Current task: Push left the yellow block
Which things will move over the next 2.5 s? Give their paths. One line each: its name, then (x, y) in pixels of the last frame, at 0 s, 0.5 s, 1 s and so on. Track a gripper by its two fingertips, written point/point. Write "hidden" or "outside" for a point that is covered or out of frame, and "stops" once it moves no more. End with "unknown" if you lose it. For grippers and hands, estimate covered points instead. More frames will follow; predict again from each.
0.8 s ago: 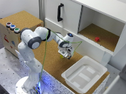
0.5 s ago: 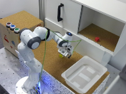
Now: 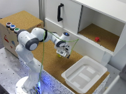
gripper: (62, 54)/(62, 54) (60, 53)/(60, 53) (58, 52)/(58, 52) (55, 50)/(55, 50) (53, 49)/(53, 49) (52, 48)/(52, 48)

